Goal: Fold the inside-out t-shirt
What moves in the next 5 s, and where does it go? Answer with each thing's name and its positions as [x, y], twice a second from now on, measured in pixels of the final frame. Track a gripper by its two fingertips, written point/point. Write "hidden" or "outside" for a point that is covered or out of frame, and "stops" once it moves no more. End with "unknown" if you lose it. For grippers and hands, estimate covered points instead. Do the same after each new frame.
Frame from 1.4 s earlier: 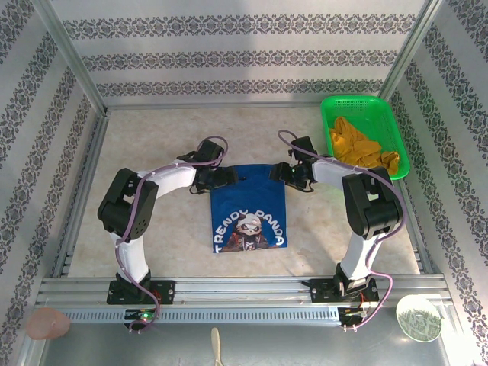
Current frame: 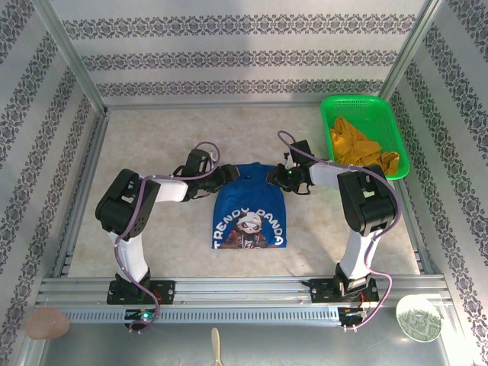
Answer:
blue t-shirt: [249, 207] [248, 187] [247, 166] [247, 155] [247, 176] [244, 172] stops
robot's left gripper: [228, 182]/[238, 175] [228, 174]/[228, 174] [228, 107]/[228, 107] [217, 168]/[218, 168] [221, 162]/[221, 162] [213, 164]/[223, 159] [204, 146]/[221, 138] [221, 156]/[235, 147] [209, 151]/[227, 142] [209, 176]/[228, 168] [217, 177]/[219, 176]
robot's right gripper: [268, 181]/[274, 185] [274, 175]/[274, 176] [269, 112]/[269, 112] [274, 175]/[274, 175] [276, 168]/[277, 169] [271, 159]/[279, 165] [273, 152]/[277, 155] [266, 158]/[269, 160] [274, 149]/[277, 152] [267, 168]/[269, 170] [267, 162]/[272, 167]

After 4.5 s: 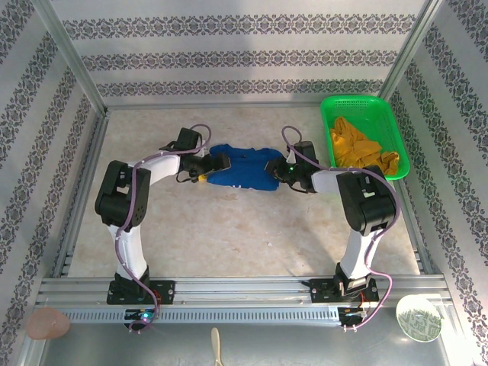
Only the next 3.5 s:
blue t-shirt: [244, 168] [245, 169] [209, 158] [172, 148] stops
robot's left gripper: [209, 176]/[228, 168] [218, 177]/[220, 176] [160, 151]/[160, 151] [120, 150]/[143, 141] [129, 154]/[158, 150] [135, 186]/[162, 182] [145, 169]/[171, 170] [147, 168]/[172, 169]
robot's right gripper: [267, 168]/[269, 170] [267, 163]/[272, 168] [296, 162]/[306, 171] [313, 172]/[332, 185] [334, 175]/[361, 185] [324, 170]/[351, 173] [320, 159]/[346, 160] [319, 160]/[346, 161]

